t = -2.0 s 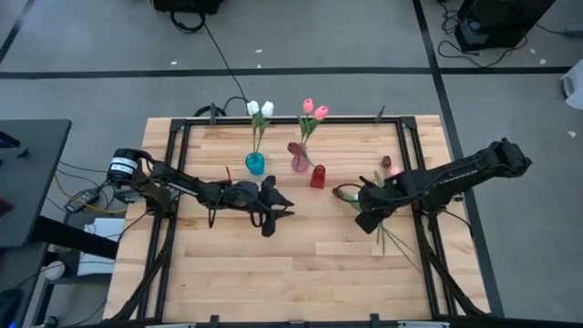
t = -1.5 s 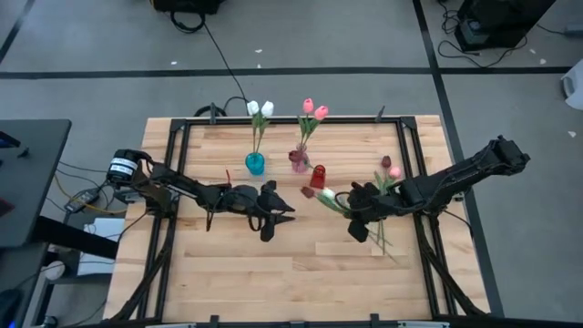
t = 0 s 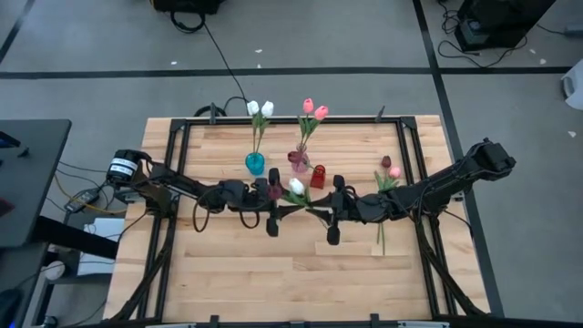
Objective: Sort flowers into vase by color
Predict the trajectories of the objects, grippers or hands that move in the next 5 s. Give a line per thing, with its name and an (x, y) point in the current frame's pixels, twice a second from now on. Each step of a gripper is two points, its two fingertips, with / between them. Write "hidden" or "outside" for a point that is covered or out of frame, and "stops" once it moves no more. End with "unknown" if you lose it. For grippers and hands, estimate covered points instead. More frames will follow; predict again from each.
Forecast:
dark red tulip: (294, 204) (296, 201) (296, 192) (298, 184) (313, 173) (324, 162) (323, 162) (322, 161) hidden hidden hidden
white tulip: (311, 203) (321, 201) (329, 210) (335, 218) stops
robot's left gripper: (304, 196)/(304, 206) (304, 191)/(305, 198) (299, 186)/(299, 187) (310, 181)/(310, 182) (322, 158)/(323, 159) (337, 153)/(338, 154) (331, 150)/(332, 151) (330, 152)/(331, 153) (330, 150)/(331, 151) (328, 144)/(331, 147) (320, 137)/(330, 152)
robot's right gripper: (306, 209)/(307, 204) (317, 209)/(319, 200) (340, 184)/(344, 177) (350, 178)/(355, 171) (351, 175)/(356, 169) (354, 181)/(358, 175) (357, 184)/(361, 177) (356, 186)/(359, 179) stops

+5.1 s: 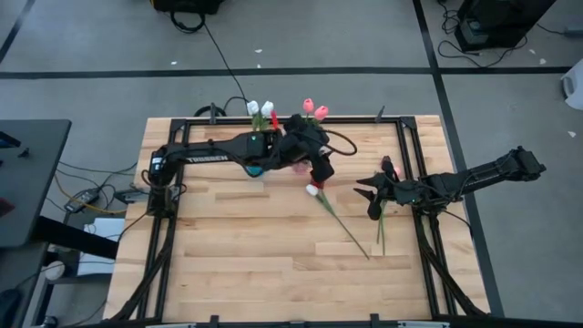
white tulip: (335, 218) (335, 218) (335, 218) (335, 218) (336, 218) (328, 217) (319, 217) (309, 216) (310, 221) (310, 220) (282, 199)
robot's left gripper: (321, 134)/(331, 151) (333, 128)/(342, 148) (326, 215)/(326, 232) (315, 238)/(316, 252) (297, 223)/(300, 236) (291, 221)/(294, 232) (302, 220)/(306, 232) (320, 217)/(323, 231) (320, 215)/(324, 230) (321, 218)/(323, 223) (312, 213)/(313, 214)
robot's right gripper: (354, 189)/(357, 182) (352, 198)/(353, 191) (349, 210)/(351, 203) (340, 223)/(342, 216) (338, 224)/(340, 218) (339, 219)/(339, 219) (327, 211)/(327, 210) (320, 221)/(320, 221) (323, 225)/(323, 225) (323, 226)/(323, 226) (326, 231)/(326, 224)

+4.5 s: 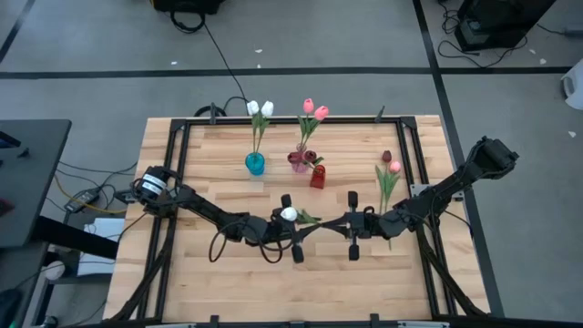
white tulip: (310, 220) (282, 199) (257, 177) (234, 152) (237, 152) (241, 151) stops
dark red tulip: (383, 190) (383, 190) (383, 190) (383, 190) (383, 190) (383, 190) (383, 190) (383, 190) (383, 190) (375, 185) (362, 176)
pink tulip: (390, 200) (390, 200) (390, 200) (390, 200) (390, 200) (390, 200) (390, 200) (390, 200) (390, 200) (385, 196) (375, 190)
robot's left gripper: (321, 218)/(323, 223) (312, 213)/(313, 214) (261, 171)/(261, 171) (243, 151)/(243, 151) (244, 147)/(244, 147) (250, 149)/(250, 150) (237, 151)/(245, 161) (235, 172)/(242, 185) (230, 184)/(236, 197) (230, 190)/(235, 205) (232, 195)/(236, 210)
robot's right gripper: (323, 226)/(323, 226) (326, 231)/(326, 224) (331, 221)/(331, 215) (329, 222)/(330, 215) (329, 222)/(330, 215) (329, 221)/(330, 215) (347, 208)/(349, 200) (380, 198)/(387, 194) (376, 197)/(383, 194) (379, 194)/(385, 191) (375, 192)/(376, 192)

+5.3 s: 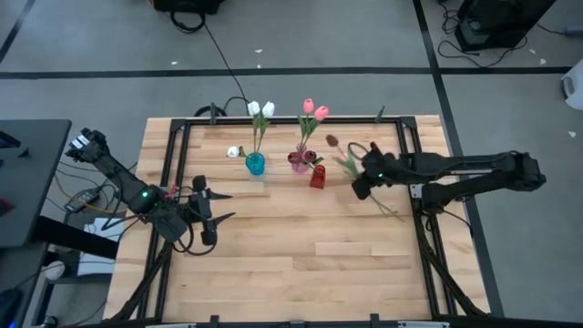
dark red tulip: (354, 171) (350, 146) (348, 134) (341, 134) (330, 138) (319, 142) (314, 144) stops
pink tulip: (369, 186) (368, 187) (368, 187) (368, 187) (367, 187) (366, 188) (366, 188) (366, 188) (365, 188) (356, 155) (339, 114)
robot's left gripper: (233, 197)/(236, 213) (237, 199)/(240, 215) (244, 207)/(243, 219) (240, 188)/(239, 199) (244, 189)/(244, 200) (240, 187)/(240, 197) (240, 187)/(240, 197) (240, 184)/(241, 195) (240, 185)/(240, 195) (238, 192)/(238, 202) (238, 191)/(238, 201)
robot's right gripper: (358, 176)/(358, 176) (353, 158)/(354, 157) (346, 150)/(346, 150) (340, 144)/(340, 143) (326, 140)/(327, 140) (322, 151)/(323, 149) (337, 174)/(341, 167) (362, 190)/(367, 184) (367, 193)/(368, 192) (361, 165)/(361, 165) (337, 123)/(337, 123)

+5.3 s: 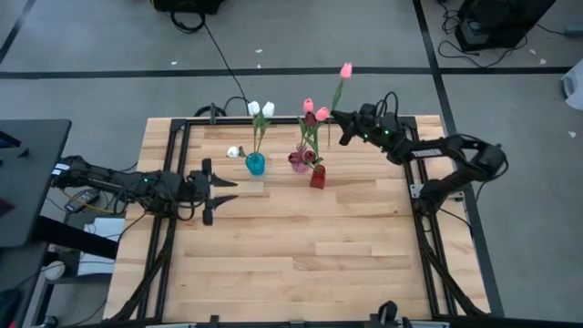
pink tulip: (337, 99) (341, 91) (338, 92) (329, 97) (321, 105) (314, 119) (314, 129) (317, 136) (316, 139) stops
robot's right gripper: (332, 112)/(332, 112) (337, 101)/(337, 101) (329, 104)/(329, 104) (323, 109)/(323, 109) (317, 114)/(317, 114) (306, 131)/(307, 130) (305, 141)/(307, 136) (312, 140)/(314, 133) (312, 136)/(314, 128) (307, 137)/(309, 129) (318, 141)/(320, 132)

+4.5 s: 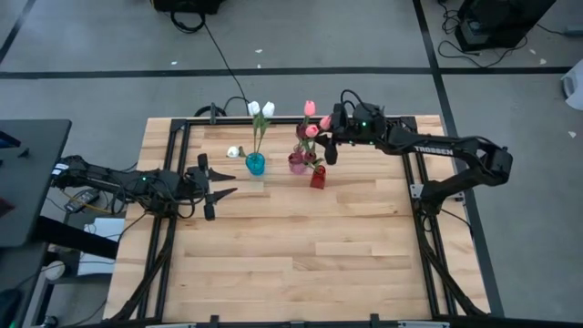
dark red tulip: (313, 163) (313, 163) (313, 163) (313, 163) (313, 164) (312, 166) (312, 174) (313, 188) stops
dark red tulip: (309, 149) (309, 149) (309, 149) (309, 150) (309, 150) (309, 151) (309, 157) (308, 168) (310, 164) stops
red glass vase: (318, 178) (318, 178) (318, 178) (318, 178) (318, 178) (317, 179) (319, 189) (321, 199) (320, 192) stops
dark red tulip: (303, 163) (303, 163) (303, 163) (303, 163) (303, 164) (303, 166) (303, 176) (302, 192) (303, 187) stops
robot's right gripper: (307, 137)/(309, 129) (318, 141)/(320, 132) (333, 148)/(336, 138) (328, 175)/(329, 165) (316, 177)/(320, 159) (312, 179)/(315, 166) (313, 189)/(313, 181) (317, 200)/(317, 191) (314, 195)/(314, 186) (315, 198)/(316, 182) (332, 190)/(334, 172)

